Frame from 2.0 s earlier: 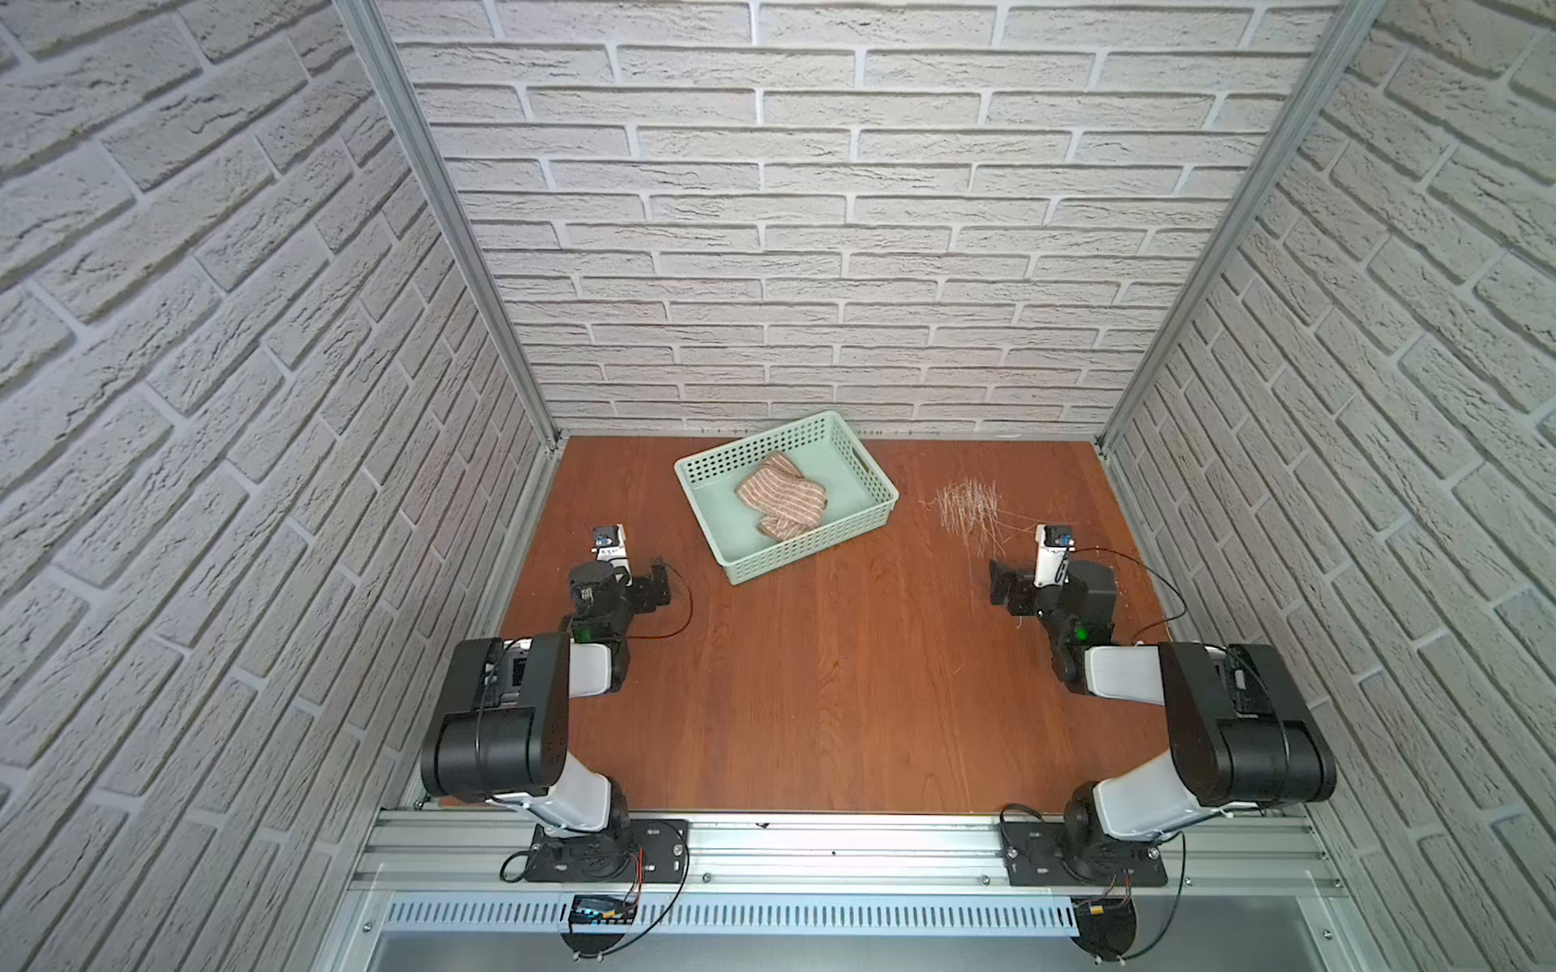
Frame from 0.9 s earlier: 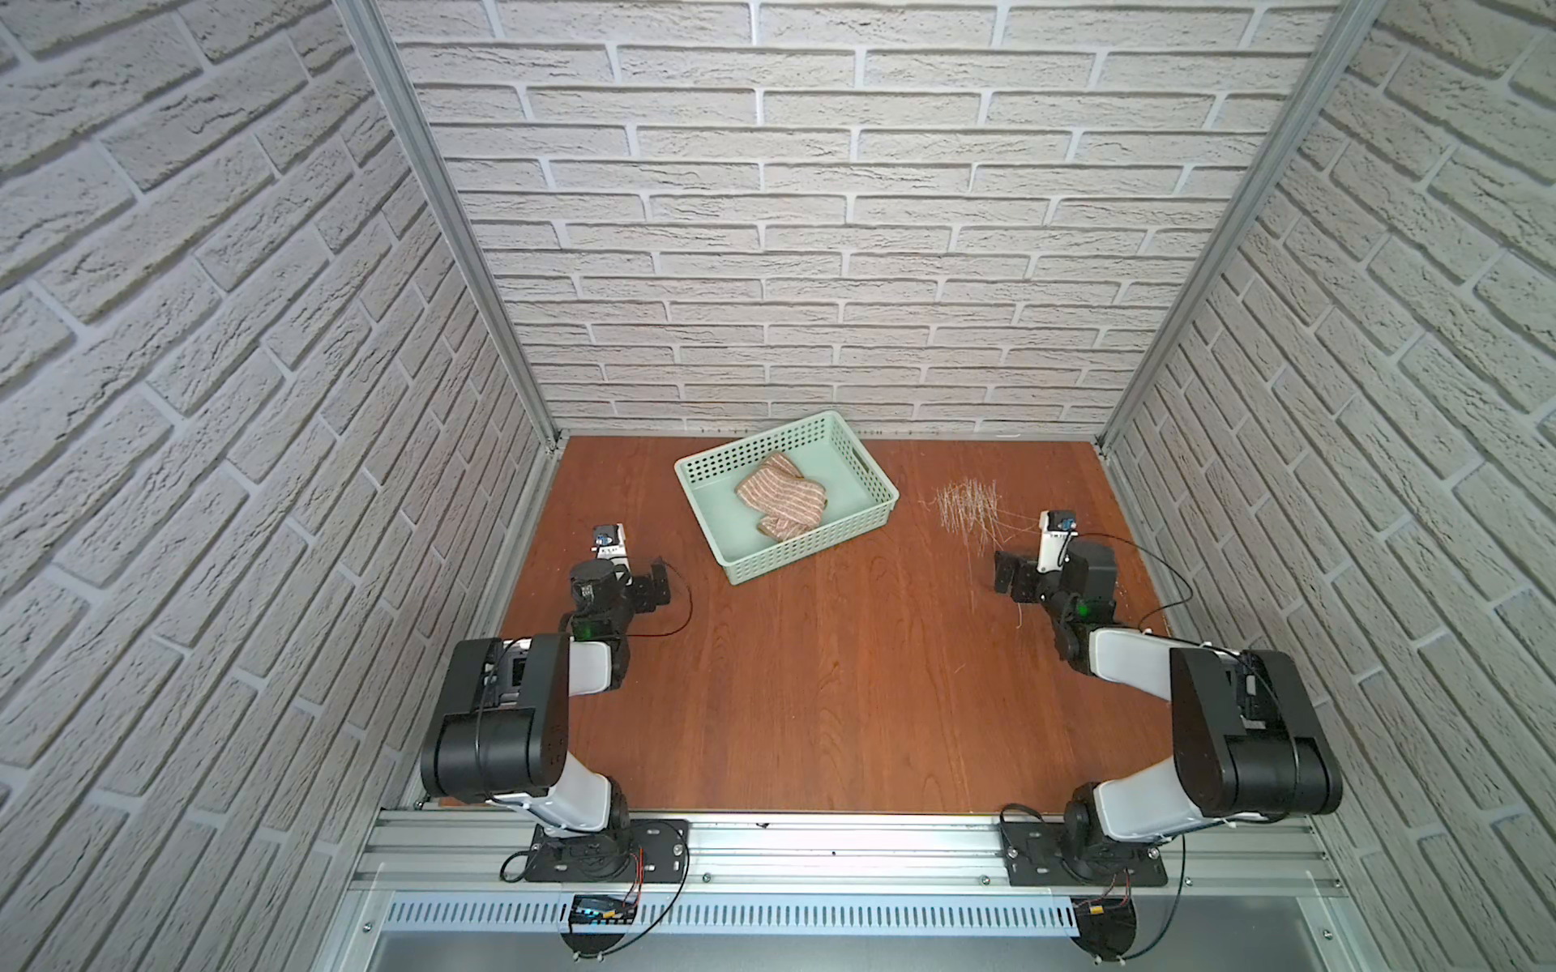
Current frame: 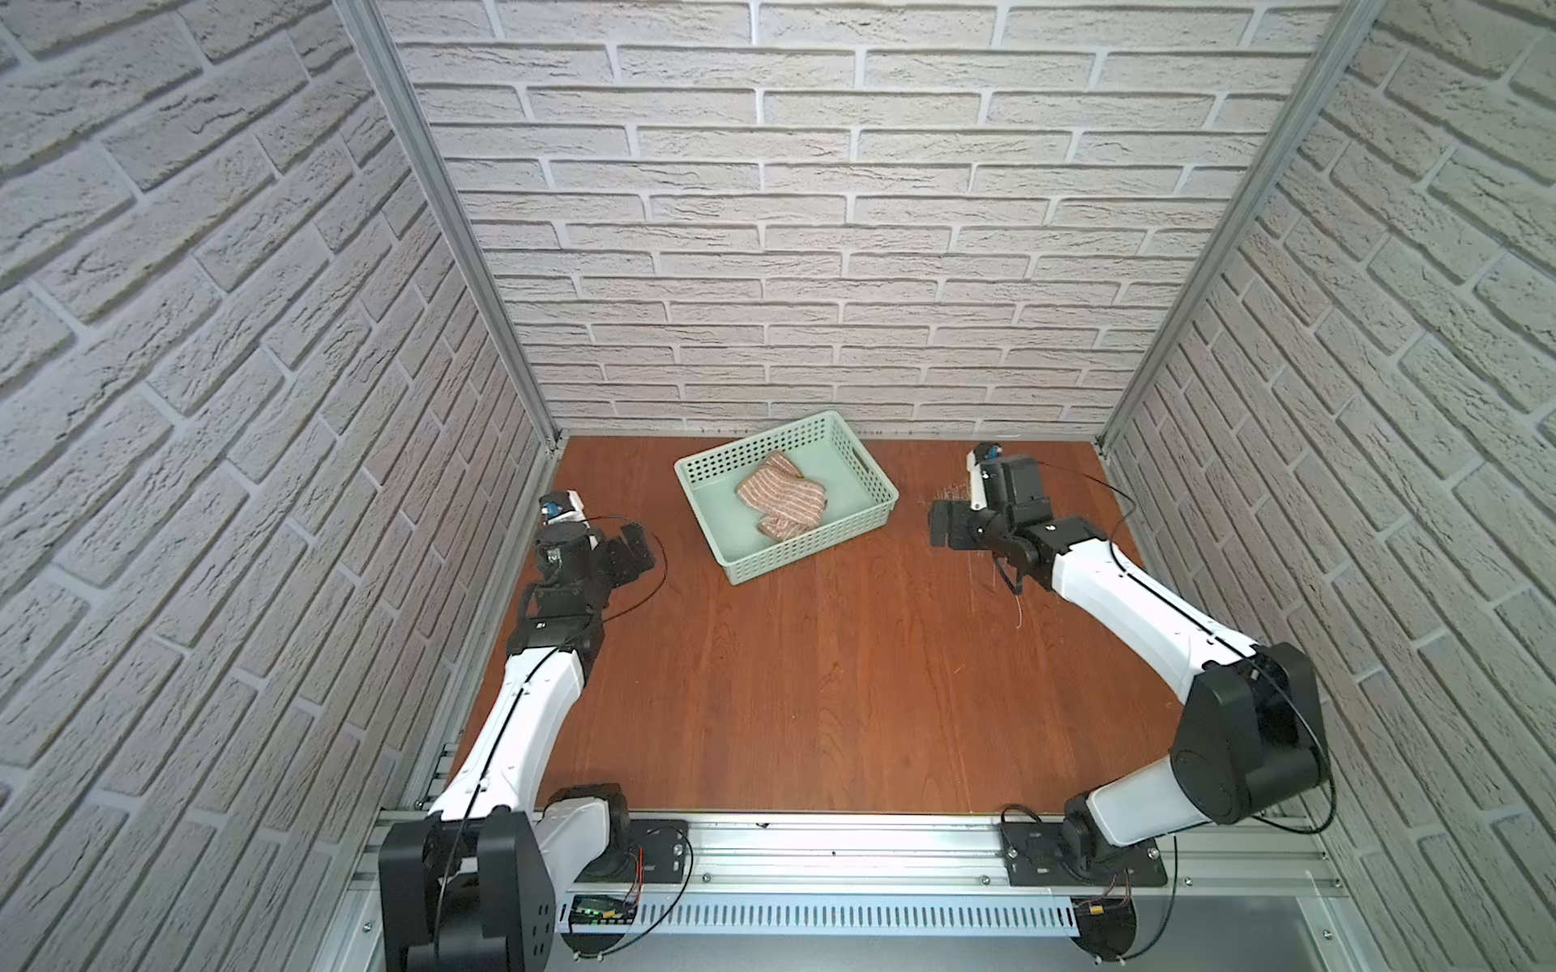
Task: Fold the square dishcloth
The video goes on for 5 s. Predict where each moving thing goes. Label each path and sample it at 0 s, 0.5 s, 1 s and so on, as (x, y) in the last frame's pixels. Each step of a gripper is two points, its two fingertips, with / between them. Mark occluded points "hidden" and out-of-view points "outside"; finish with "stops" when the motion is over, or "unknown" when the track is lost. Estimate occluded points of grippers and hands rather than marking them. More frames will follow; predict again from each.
striped dishcloth: (783, 496) (783, 496) (783, 496) (788, 492) (812, 475) (885, 479) (931, 595) (902, 658) (878, 650) stops
robot's left gripper: (586, 549)/(641, 528) (580, 589)/(632, 560) (574, 604)/(626, 571) (570, 609)/(623, 576) (559, 617)/(612, 579) (569, 596)/(621, 561) (577, 597)/(625, 563) (557, 623)/(602, 578) (623, 622)/(672, 591) (759, 599)/(815, 602) (806, 617)/(845, 621)
robot's right gripper: (930, 516)/(986, 517) (836, 508)/(872, 503) (800, 497)/(832, 493) (806, 499)/(821, 497) (817, 465)/(818, 465) (914, 425)/(915, 425) (933, 558)/(934, 557) (811, 642)/(832, 633) (859, 608)/(891, 601) (927, 613)/(958, 613) (935, 606)/(963, 609)

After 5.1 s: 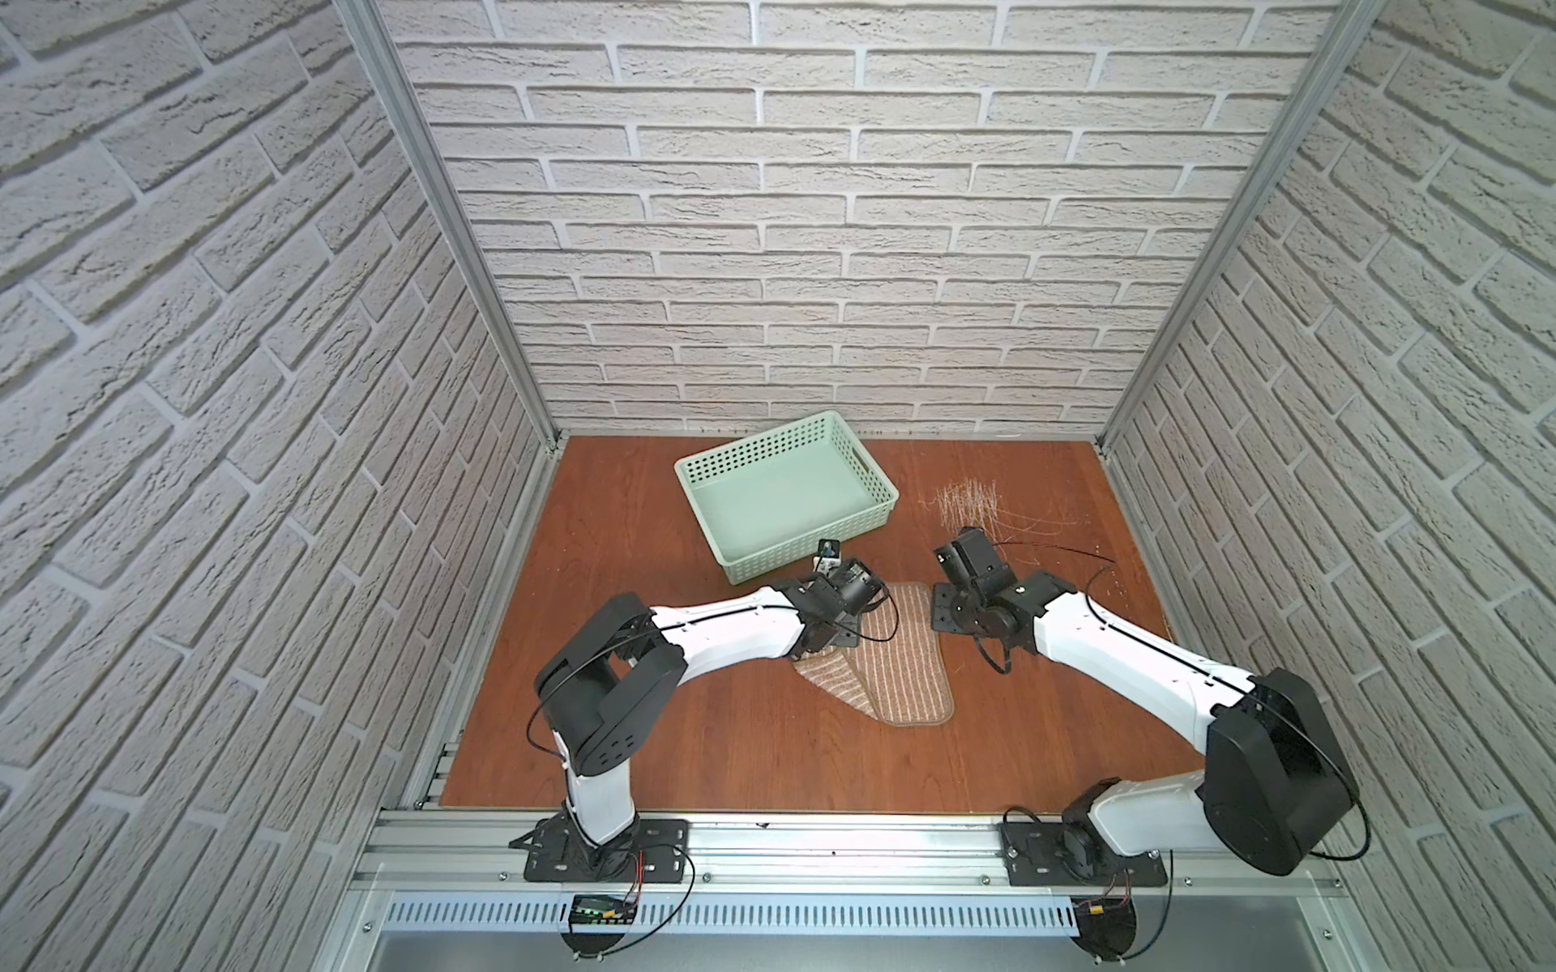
robot's left gripper: (812, 618)/(848, 622) (832, 631)/(857, 632) (837, 637)/(838, 637) (800, 679)/(803, 679) (754, 721)/(776, 712) (715, 680)/(772, 653) (740, 595)/(787, 588) (766, 588)/(802, 588) (776, 588)/(800, 588) (788, 585)/(801, 585) (800, 580)/(800, 580)
robot's right gripper: (936, 607)/(964, 610) (936, 605)/(963, 609) (936, 610)/(959, 614) (928, 621)/(949, 624) (923, 603)/(944, 605) (920, 594)/(938, 595) stops

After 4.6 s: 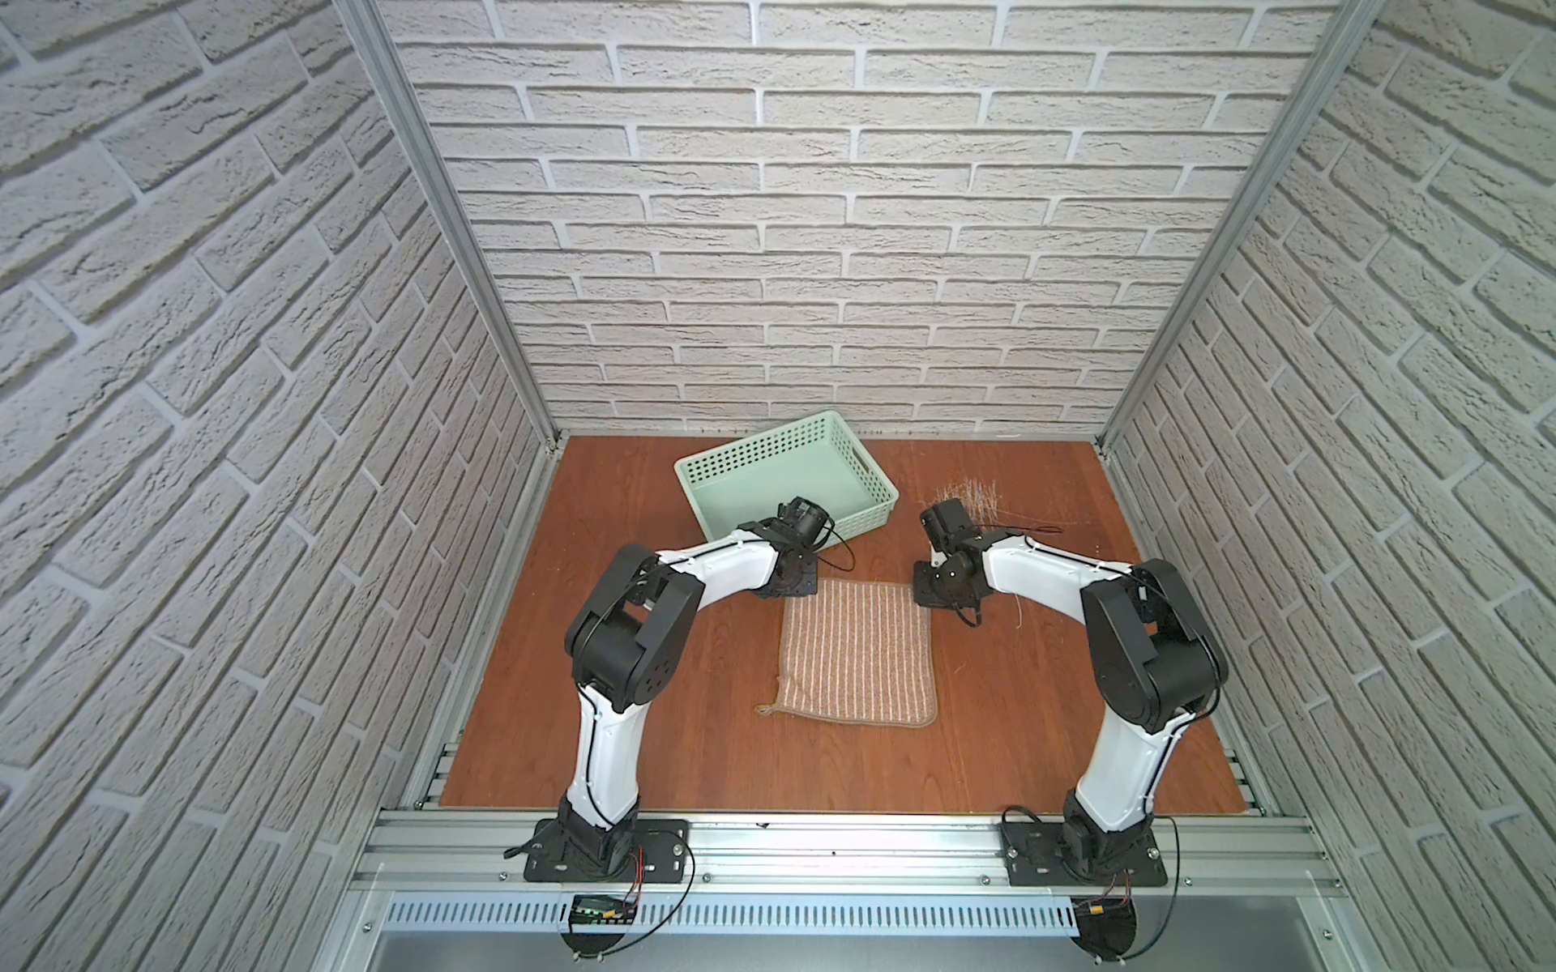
striped dishcloth: (856, 651) (867, 647) (878, 643) (881, 633) (877, 637) (875, 652) (875, 666) (875, 677) (875, 685) stops
robot's left gripper: (790, 584)/(800, 584) (802, 581)/(802, 581) (803, 589)/(804, 589) (805, 571)/(805, 571) (809, 568)/(809, 568) (807, 590)/(807, 590) (807, 611)/(807, 611) (801, 649)/(802, 649) (776, 671)/(806, 674) (754, 680)/(794, 678) (760, 697)/(805, 698)
robot's right gripper: (926, 596)/(934, 597) (934, 590)/(935, 590) (945, 579)/(946, 580) (948, 557)/(949, 557) (953, 573)/(954, 573) (957, 592)/(957, 592) (956, 629)/(957, 629) (959, 685)/(961, 685) (971, 700)/(989, 705) (978, 707)/(997, 715) (940, 685)/(956, 691)

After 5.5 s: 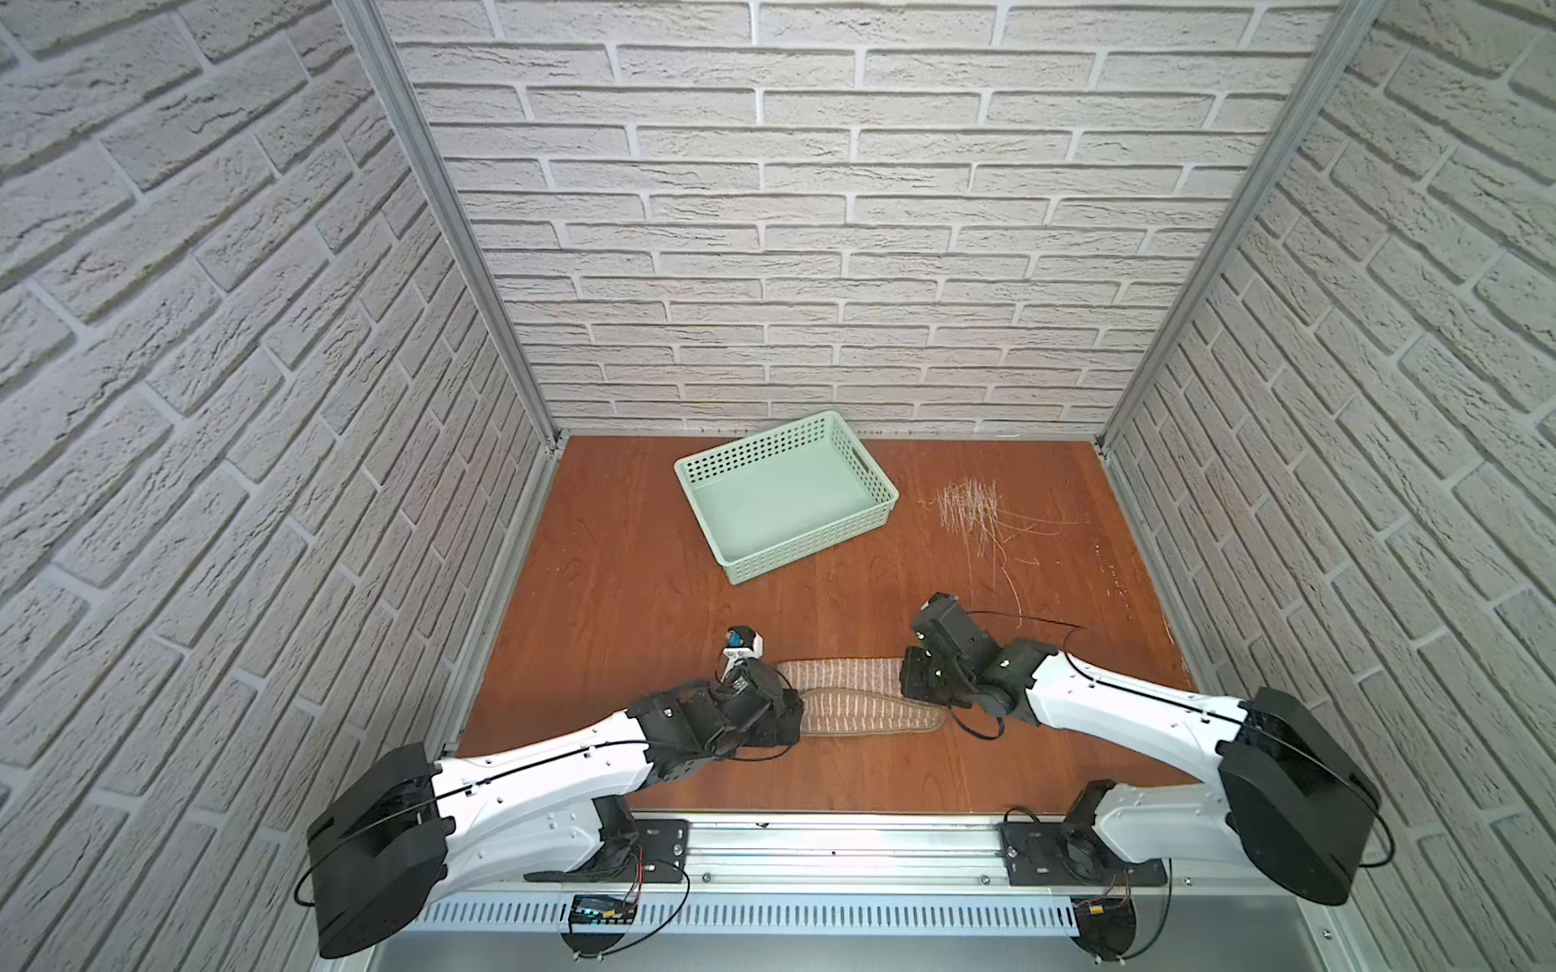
robot's left gripper: (747, 709)/(803, 709) (726, 715)/(776, 707) (718, 724)/(756, 712) (746, 714)/(780, 708) (765, 722)/(794, 719) (779, 724)/(797, 722) (783, 724)/(794, 723) (793, 716)/(794, 716) (799, 693)/(799, 693) (801, 697)/(801, 697) (805, 710)/(805, 710)
robot's right gripper: (900, 678)/(908, 680) (904, 677)/(910, 678) (909, 677)/(916, 678) (941, 681)/(953, 684) (956, 724)/(971, 731) (937, 720)/(956, 728) (930, 722)/(945, 729) (944, 711)/(945, 712) (949, 689)/(950, 690) stops

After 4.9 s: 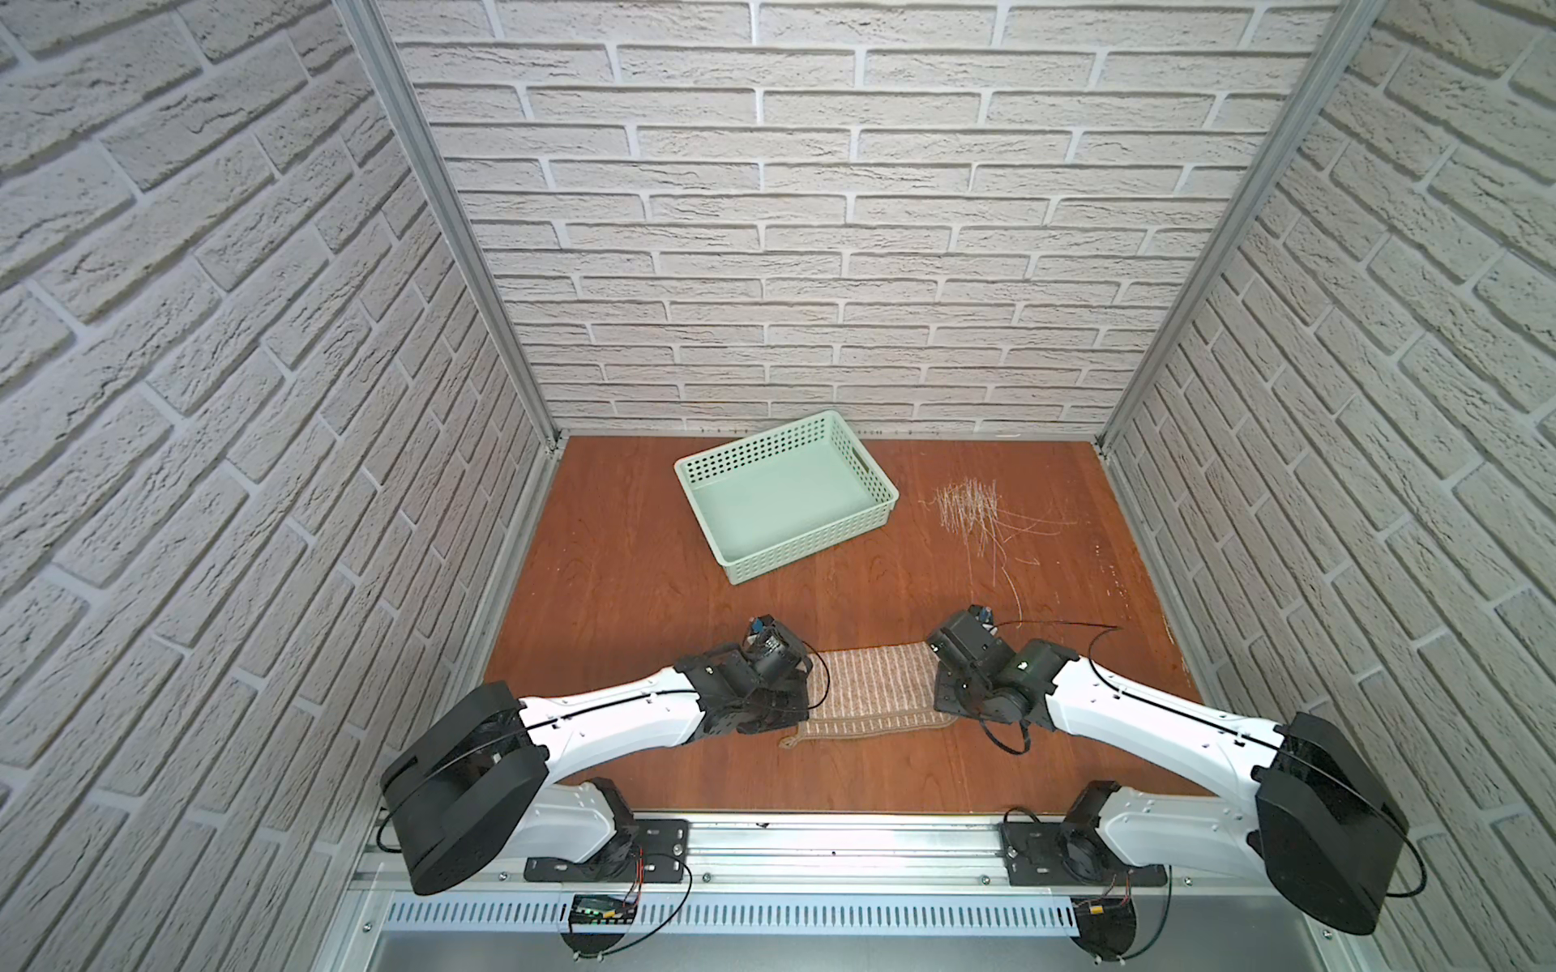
robot's left gripper: (803, 708)/(804, 708) (806, 717)/(806, 717) (807, 716)/(807, 716) (801, 723)/(806, 722) (778, 717)/(811, 712) (774, 713)/(809, 708) (799, 695)/(825, 693) (808, 698)/(824, 698) (814, 684)/(815, 684) (799, 672)/(800, 672) (775, 671)/(800, 667)
robot's right gripper: (953, 693)/(954, 694) (953, 700)/(954, 700) (957, 695)/(959, 696) (953, 710)/(955, 711) (967, 697)/(985, 701) (970, 700)/(987, 704) (963, 703)/(980, 706) (964, 698)/(981, 702) (972, 696)/(989, 700) (960, 698)/(978, 702) (945, 690)/(964, 694)

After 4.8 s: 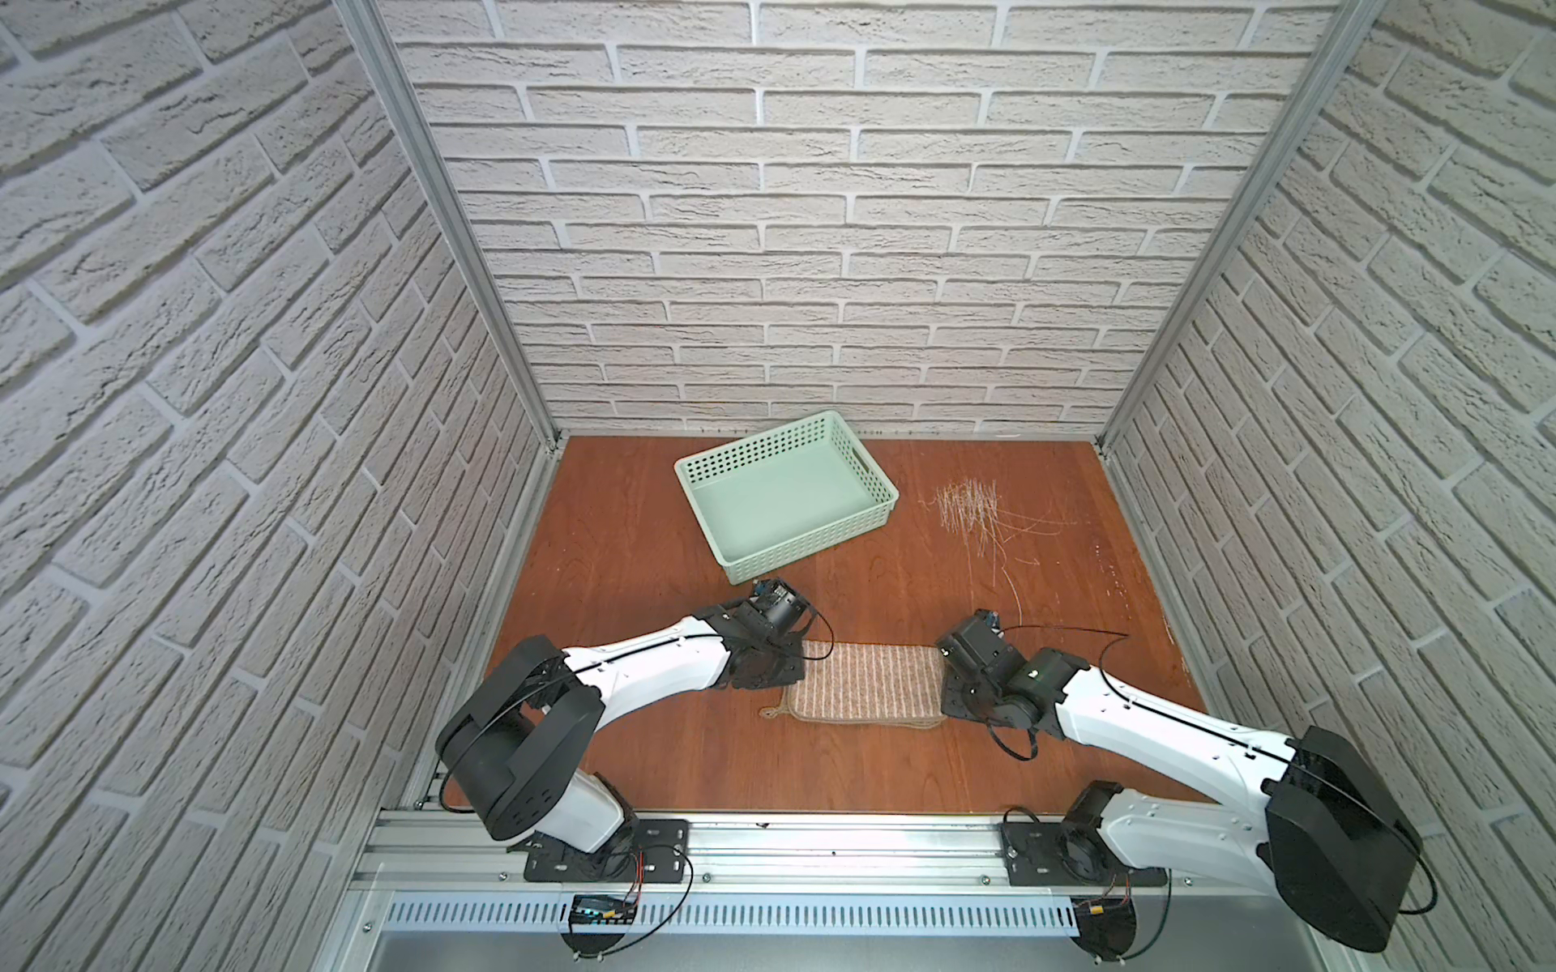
robot's left gripper: (783, 671)/(795, 669) (773, 681)/(801, 676) (777, 700)/(792, 697) (791, 696)/(791, 696) (814, 688)/(814, 688) (821, 680)/(821, 680) (807, 687)/(812, 685) stops
robot's right gripper: (949, 694)/(967, 698) (938, 685)/(956, 690) (927, 681)/(937, 684) (945, 679)/(947, 680) (965, 660)/(966, 660) (907, 662)/(908, 662) (854, 661)/(855, 661) (840, 661)/(841, 661) (824, 663)/(825, 663) (813, 657)/(815, 657) (798, 658)/(818, 658)

